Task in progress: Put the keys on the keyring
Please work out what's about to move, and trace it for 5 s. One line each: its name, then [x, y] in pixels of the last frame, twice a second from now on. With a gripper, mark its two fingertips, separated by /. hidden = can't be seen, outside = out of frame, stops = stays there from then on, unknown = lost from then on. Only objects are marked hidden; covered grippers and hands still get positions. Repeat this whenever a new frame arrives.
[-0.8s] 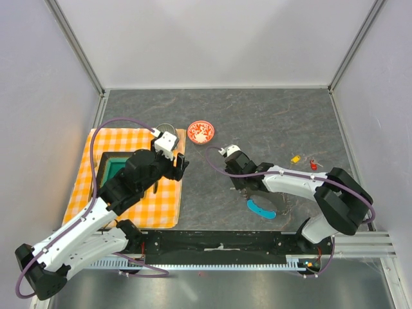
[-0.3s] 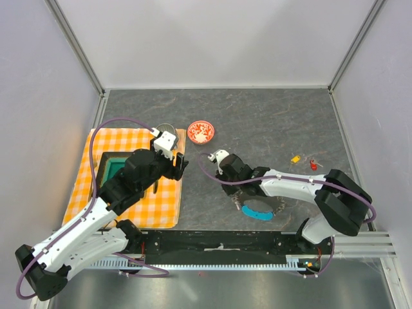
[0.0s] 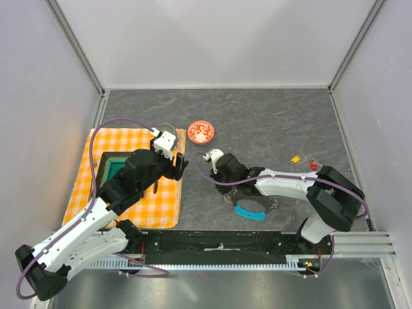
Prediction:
large metal keyring with blue handle: [252, 202] [241, 197] [241, 196] [241, 196] [244, 196] [244, 193] [237, 188] [232, 186] stops
silver key with black tag: [229, 200] [216, 189] [216, 181] [216, 182] [219, 187] [226, 179] [226, 174] hidden hidden hidden hidden
robot's left gripper: [173, 153]/[187, 161] [172, 152]/[187, 160] [170, 151]/[185, 159] [170, 151]/[185, 159] [170, 151]/[185, 159] [170, 151]/[184, 159] [173, 152]/[187, 160] [172, 151]/[186, 160] [155, 145]/[171, 150] [134, 141]/[155, 143] [113, 149]/[137, 150]
robot's right gripper: [217, 185]/[217, 185] [211, 172]/[211, 171] [217, 168]/[222, 164] [218, 185]/[220, 183] [224, 183]/[224, 183] [230, 176]/[230, 176] [226, 169]/[226, 169] [226, 164]/[226, 164] [224, 162]/[229, 159] [260, 125]/[280, 125] [326, 132]/[352, 141]

